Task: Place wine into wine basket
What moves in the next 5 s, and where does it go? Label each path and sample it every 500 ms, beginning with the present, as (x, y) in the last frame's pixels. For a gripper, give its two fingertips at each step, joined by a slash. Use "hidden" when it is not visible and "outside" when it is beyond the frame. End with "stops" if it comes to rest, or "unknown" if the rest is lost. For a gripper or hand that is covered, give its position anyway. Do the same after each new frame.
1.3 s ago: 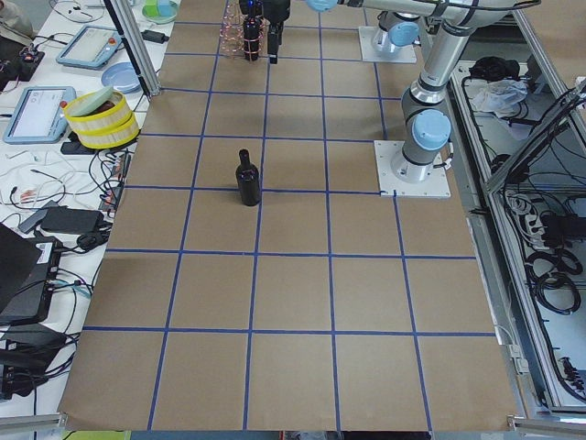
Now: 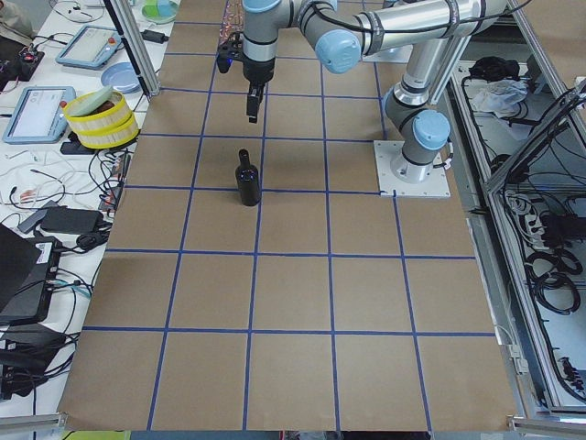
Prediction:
dark wine bottle: (248, 181) (248, 181) (248, 181) (248, 181) (248, 181) (248, 181) (248, 181) (249, 182) (253, 176) (271, 139) (289, 102)
robot's left gripper: (253, 123)/(259, 101) (243, 157)/(252, 135) (237, 163)/(246, 141) (235, 168)/(244, 147) (238, 168)/(245, 149) (241, 168)/(247, 151) (242, 167)/(247, 153) (245, 167)/(248, 159) (247, 165)/(250, 157) (256, 120)/(257, 112) (279, 70)/(281, 63)

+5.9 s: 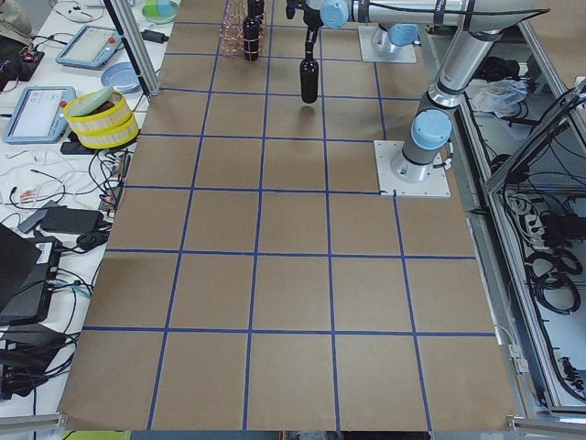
robot's left gripper: (309, 57)/(310, 52) (309, 58)/(310, 52) (310, 58)/(311, 52) (312, 60)/(313, 55) (312, 62)/(313, 56) (312, 64)/(313, 52) (301, 60)/(301, 45) (283, 61)/(285, 44) (279, 65)/(281, 46) (277, 72)/(282, 54) (279, 72)/(284, 54)
robot's right gripper: outside outside outside outside outside outside outside outside (301, 33)/(308, 19) (310, 54)/(314, 39) (313, 61)/(316, 46)

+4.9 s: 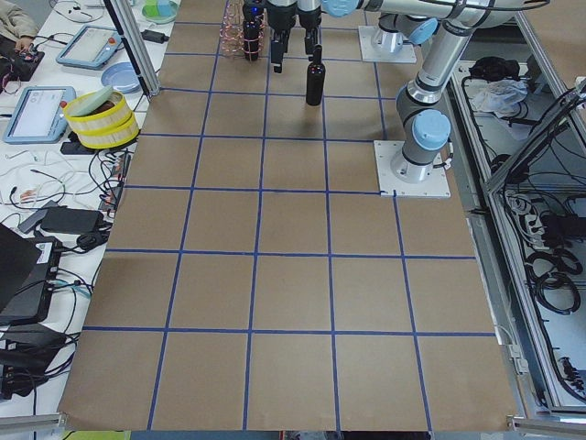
dark wine bottle: (315, 79) (314, 79) (314, 78) (309, 72) (287, 43) (265, 15) (256, 8) (253, 10) (251, 13) (252, 16) (252, 19)
robot's right gripper: (313, 60)/(316, 45) (315, 61)/(318, 47) (317, 60)/(318, 53) (311, 50)/(312, 45) (300, 10)/(301, 5) outside outside outside outside outside outside

